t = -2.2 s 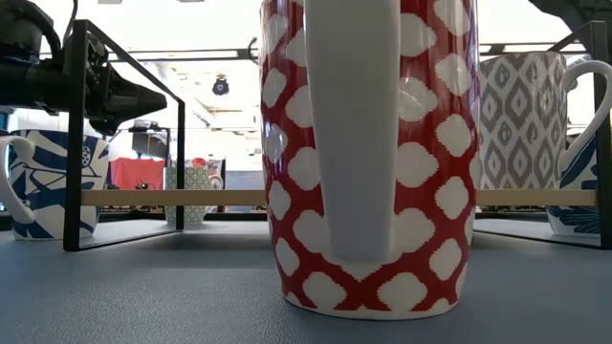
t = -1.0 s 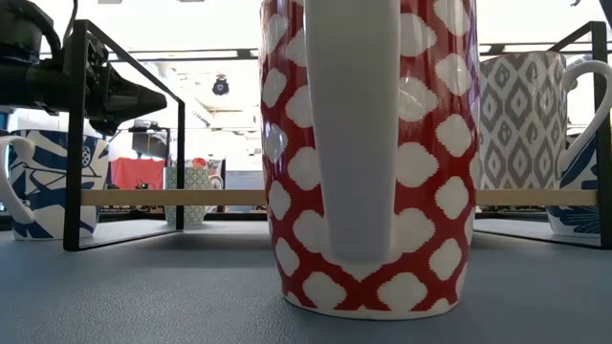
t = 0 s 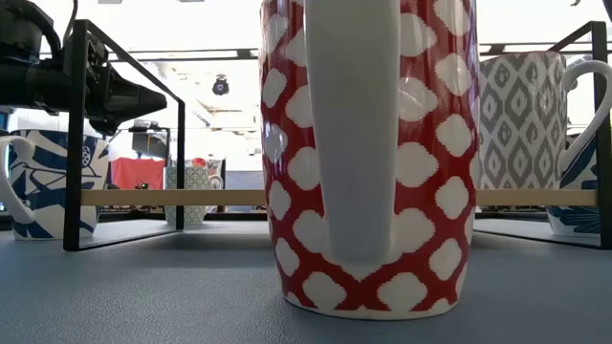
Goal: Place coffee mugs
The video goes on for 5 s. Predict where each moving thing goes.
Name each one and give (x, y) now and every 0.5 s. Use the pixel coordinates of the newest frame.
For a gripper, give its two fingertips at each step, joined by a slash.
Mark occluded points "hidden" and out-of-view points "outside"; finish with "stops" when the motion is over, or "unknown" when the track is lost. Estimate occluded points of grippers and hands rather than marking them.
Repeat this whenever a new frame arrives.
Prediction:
robot's right gripper: (379, 137)/(379, 137) (377, 136)/(377, 136) (376, 136)/(376, 136) (375, 135)/(375, 135) (376, 134)/(373, 136) (377, 135)/(374, 137) (385, 131)/(382, 133) (391, 122)/(387, 124) (393, 97)/(391, 100) (428, 71)/(425, 75) (498, 51)/(494, 56)

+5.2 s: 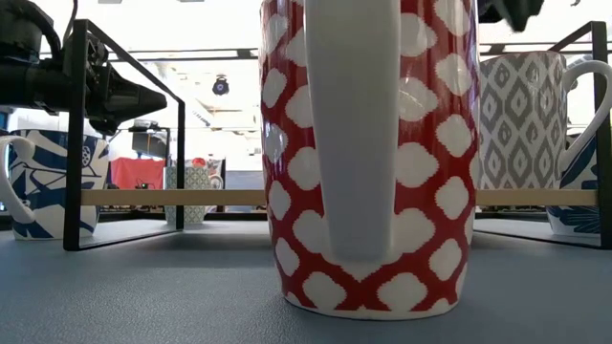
blue floral mug: (580, 185) (580, 185) (580, 185) (580, 185) (575, 185) (574, 184) (591, 181) hidden hidden hidden (608, 81)
robot's right gripper: (532, 35)/(521, 46) (589, 26)/(571, 43) outside/(610, 105) (609, 146)/(585, 149) (602, 172)/(582, 173) (594, 170)/(593, 170) outside outside outside outside outside

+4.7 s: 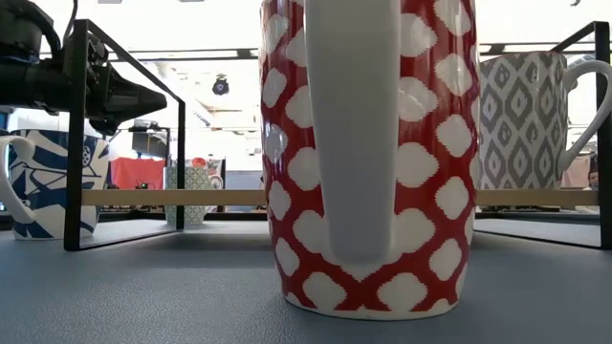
red and white patterned mug: (369, 153) (369, 153) (369, 153) (369, 153) (369, 153) (372, 152) (378, 150) (383, 148) (356, 109) (334, 94) (369, 121)
blue floral mug: hidden (608, 81) (560, 117) (548, 143) (546, 155) stops
robot's right gripper: outside outside outside (607, 97)/(589, 100) outside/(558, 35) outside (373, 83)/(372, 106) (354, 121)/(354, 126) (310, 57)/(310, 58) (316, 102)/(316, 102) (367, 117)/(367, 117)

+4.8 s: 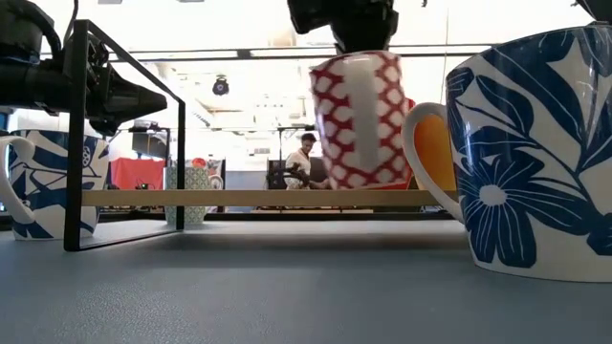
red and white patterned mug: (361, 121) (380, 121) (394, 119) (401, 121) (406, 121) stops
blue floral mug: (546, 155) (550, 155) (552, 155) (553, 155) (553, 155) (553, 155) (553, 155) (553, 155) (553, 155) (559, 154) (533, 135)
robot's right gripper: (355, 117)/(355, 117) (375, 114)/(375, 114) (382, 116)/(382, 117) (396, 125)/(396, 125) (403, 130)/(402, 131) (402, 90)/(402, 93) (466, 35)/(461, 45) (520, 81)/(500, 93) (517, 123)/(495, 129) (501, 137)/(488, 140) (516, 125)/(515, 126)

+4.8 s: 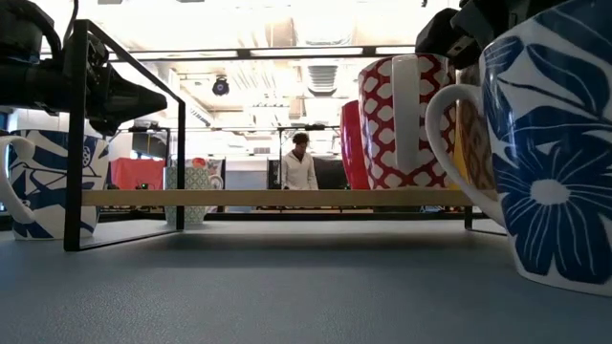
blue floral mug: (569, 153) (478, 108) (387, 64) (296, 19) (279, 75) (287, 130) (295, 143) (303, 140) (305, 141) (298, 143) (297, 143)
robot's right gripper: (509, 131)/(508, 131) (509, 79)/(508, 79) outside (308, 2)/(308, 2) (291, 69)/(291, 69) (298, 124)/(298, 124) (307, 133)/(307, 133) (309, 127)/(309, 127) (311, 129)/(311, 129) (302, 123)/(303, 126) (303, 105)/(305, 108)

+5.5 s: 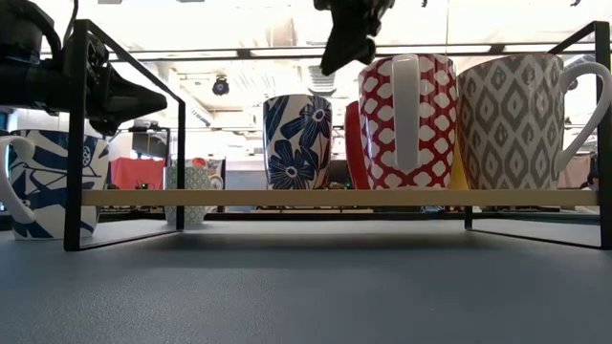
pale green patterned mug: (189, 195) (189, 195) (189, 195) (189, 195) (189, 195) (189, 195) (187, 195) (177, 195) (196, 153) (213, 116) (226, 89)
robot's left gripper: (165, 104)/(164, 100) (165, 104)/(164, 100) (166, 94)/(165, 90) (163, 87)/(166, 84) (175, 134)/(177, 135) (176, 153)/(176, 153) (180, 174)/(180, 175) (176, 187)/(176, 187) (196, 150)/(196, 150) (231, 82)/(231, 82) (233, 62)/(233, 62)
robot's right gripper: (324, 76)/(325, 79) (356, 43)/(357, 47) (371, 22)/(371, 27) (363, 27)/(364, 33) (377, 42)/(377, 47) (395, 91)/(395, 97) (404, 97)/(404, 103) (401, 54)/(400, 60) (418, 57)/(417, 64) (419, 65)/(418, 71) (426, 50)/(424, 56)

